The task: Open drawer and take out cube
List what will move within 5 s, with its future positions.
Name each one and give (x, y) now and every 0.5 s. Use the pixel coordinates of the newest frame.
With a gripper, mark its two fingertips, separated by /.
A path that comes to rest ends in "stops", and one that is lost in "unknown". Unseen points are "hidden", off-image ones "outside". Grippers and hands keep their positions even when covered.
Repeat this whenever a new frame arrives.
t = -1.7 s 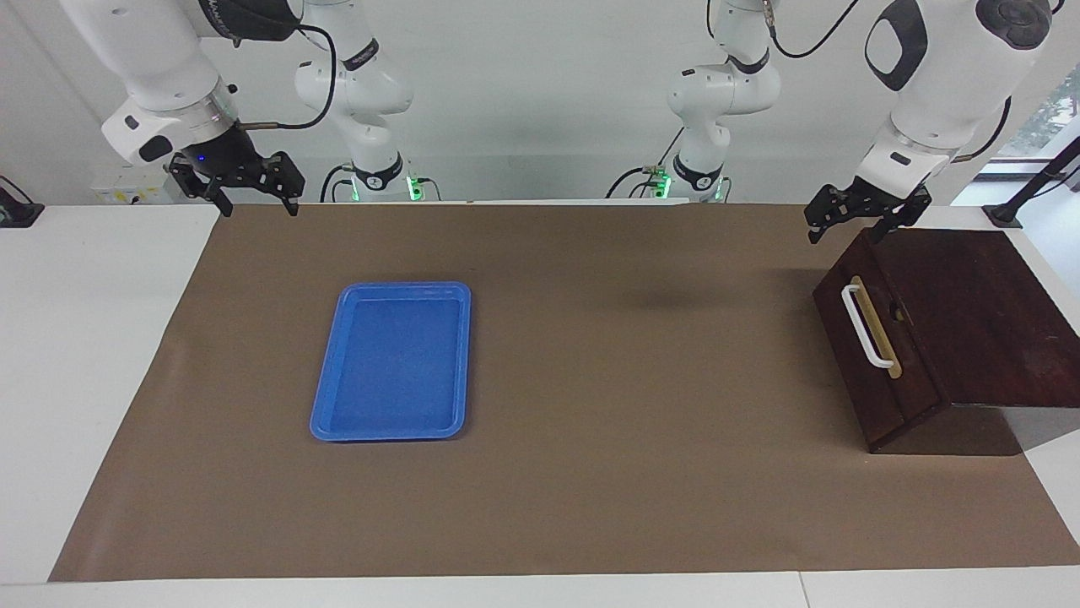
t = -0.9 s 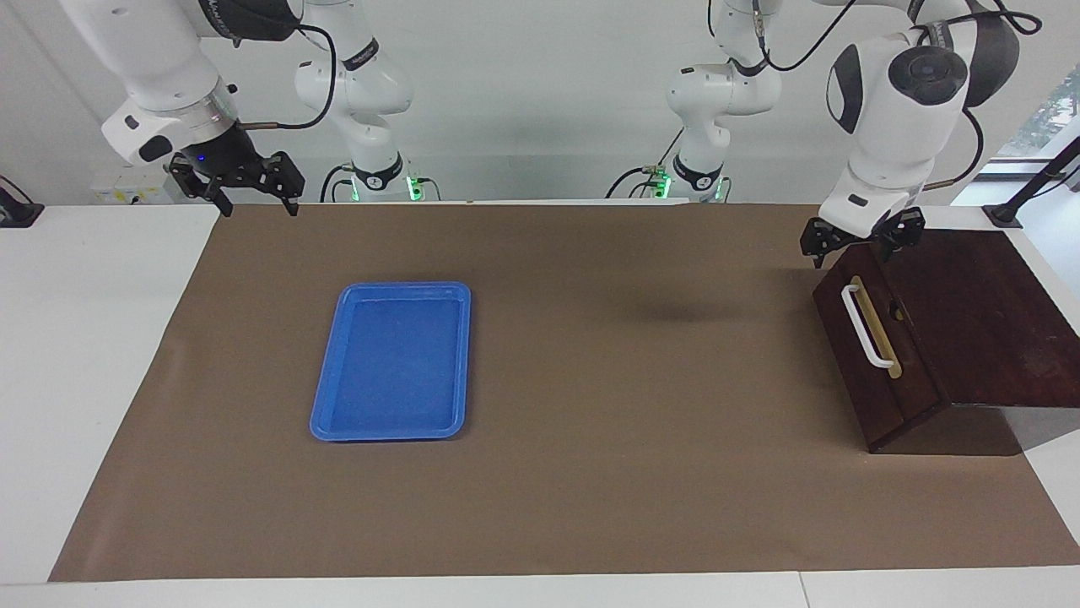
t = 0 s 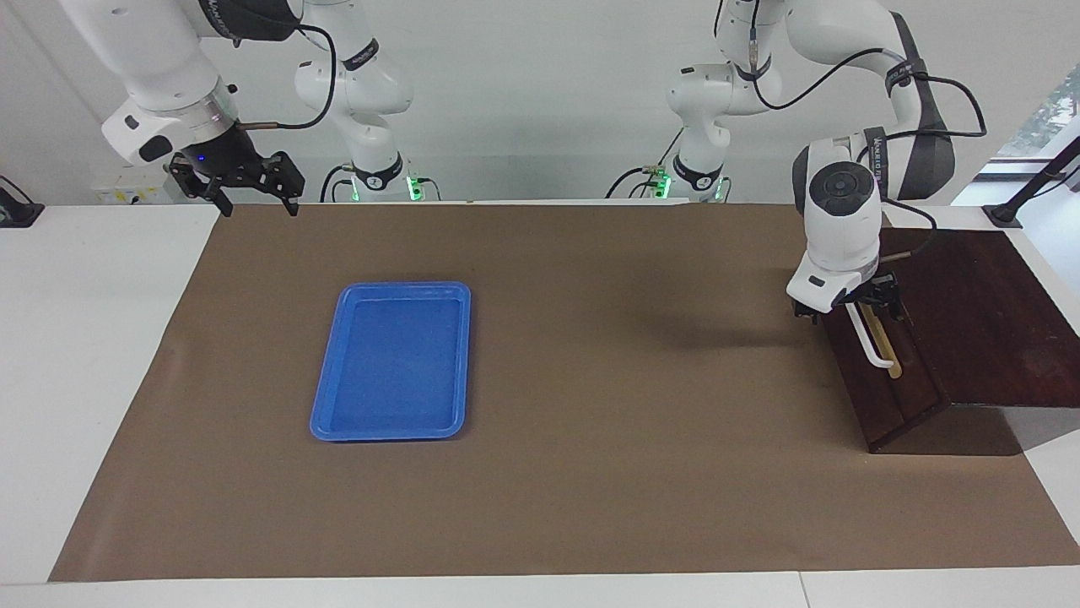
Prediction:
yellow cube: hidden hidden hidden (890, 322) (863, 323) (850, 323) stops
wooden drawer with white handle: (930, 333) (928, 333) (926, 333) (908, 334) (880, 334) (867, 334) stops
robot's left gripper: (818, 321)/(874, 311) (819, 329)/(874, 320) (809, 332)/(864, 325) (789, 334)/(844, 330) (754, 332)/(807, 331) (747, 330)/(800, 329) (761, 297)/(818, 291) (839, 286)/(881, 261) (860, 302)/(871, 263) (871, 305)/(862, 264) (876, 337)/(857, 295)

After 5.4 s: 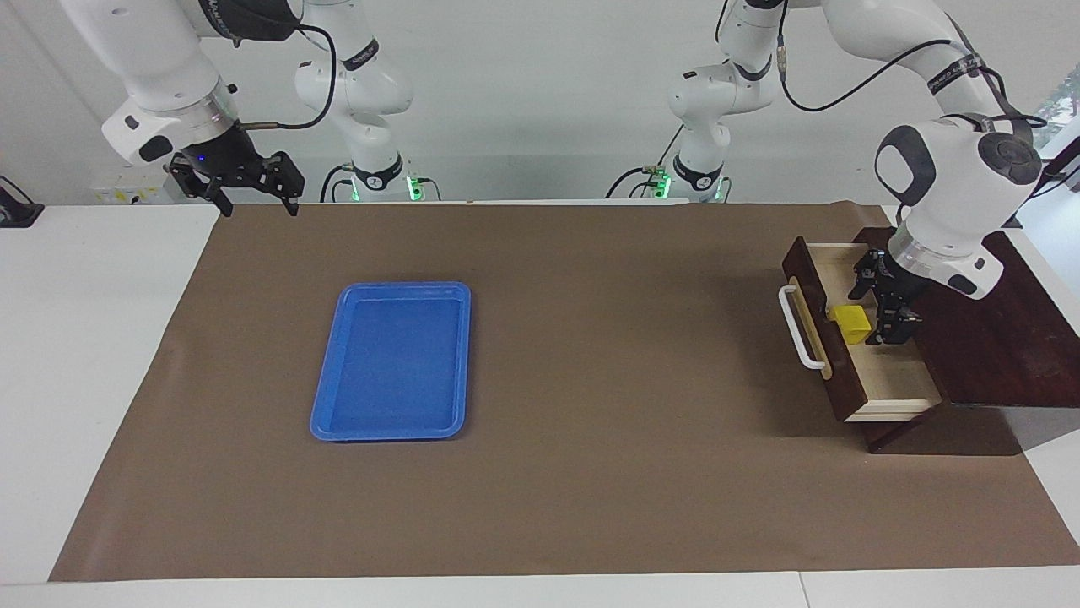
yellow cube: (850, 323) (850, 323) (850, 323) (856, 318) (861, 304) (764, 302) (668, 292) (642, 293) stops
robot's left gripper: (874, 341)/(856, 300) (875, 342)/(856, 299) (874, 341)/(856, 300) (866, 336)/(855, 311) (898, 311)/(885, 285) (783, 311)/(769, 283) (685, 302)/(676, 276) (661, 304)/(654, 278) stops
robot's right gripper: (231, 211)/(292, 211) (232, 211)/(293, 210) (234, 208)/(294, 208) (235, 207)/(296, 207) (236, 207)/(296, 206) (286, 220)/(336, 223) (398, 249)/(422, 270) (501, 283)/(515, 319) (576, 299)/(586, 340) (617, 289)/(626, 332) (634, 281)/(645, 324)

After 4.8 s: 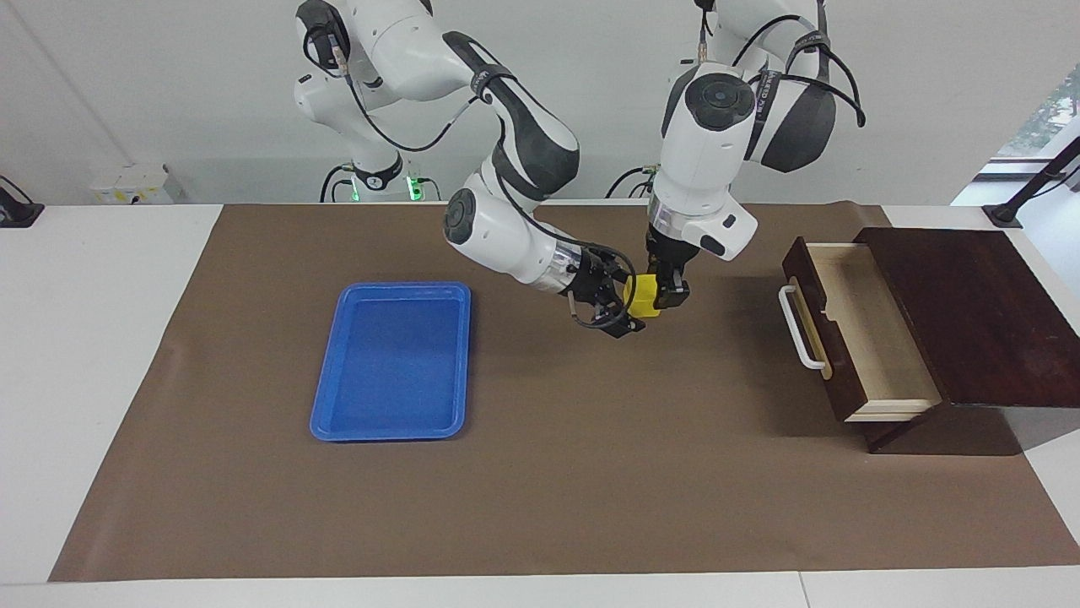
yellow cube: (643, 296) (643, 296) (643, 296) (643, 296) (607, 313) (538, 346) (469, 359) (431, 341) (426, 325) (431, 318) (436, 315)
wooden drawer with white handle: (867, 334) (867, 334) (867, 334) (867, 334) (867, 334) (867, 334) (867, 334) (870, 334) (895, 333) (923, 333) (930, 333)
robot's left gripper: (661, 307)/(654, 281) (661, 307)/(654, 281) (660, 308)/(653, 282) (660, 308)/(653, 283) (665, 314)/(653, 273) (693, 322)/(681, 276) (764, 331)/(751, 287) (815, 336)/(805, 293) (846, 336)/(837, 293) (884, 333)/(876, 291) (890, 333)/(880, 290)
robot's right gripper: (631, 283)/(641, 326) (634, 282)/(644, 325) (641, 292)/(647, 318) (641, 292)/(647, 318) (638, 295)/(644, 321) (565, 332)/(565, 361) (465, 360)/(462, 389) (428, 335)/(428, 360) (432, 320)/(432, 343) (436, 313)/(437, 335) (440, 312)/(441, 333)

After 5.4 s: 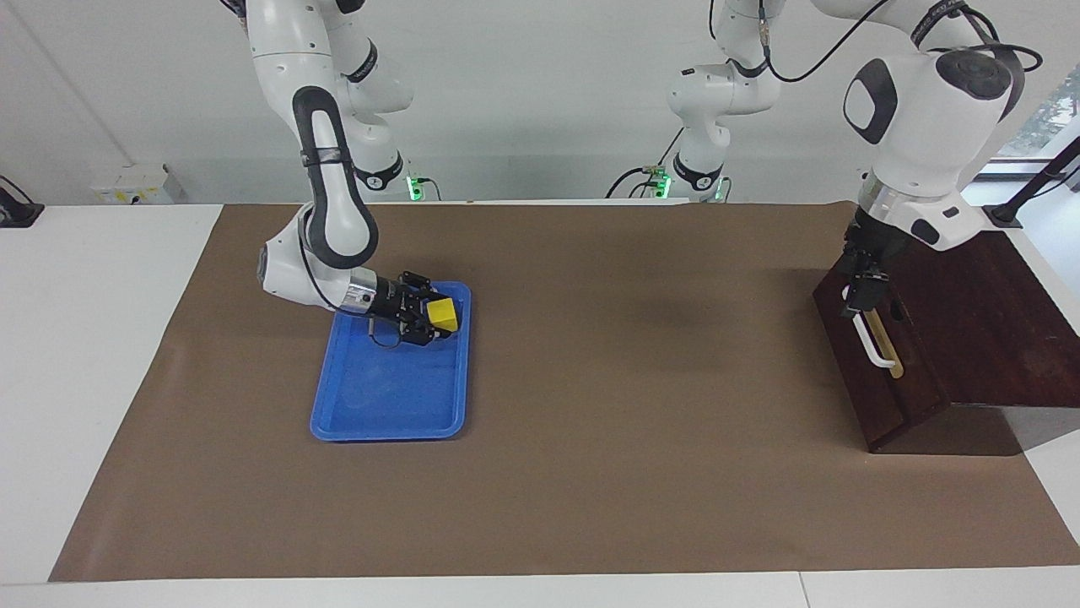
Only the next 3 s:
robot's left gripper: (848, 313)/(844, 272) (808, 265)/(845, 240) (811, 244)/(858, 229) (798, 239)/(850, 233) (793, 236)/(846, 232) (801, 236)/(854, 231) (802, 236)/(854, 231)
robot's right gripper: (447, 303)/(449, 334) (447, 295)/(446, 334) (380, 268)/(393, 303) (265, 266)/(319, 269) (243, 228)/(303, 228) (219, 220)/(280, 219) (220, 219)/(280, 219)

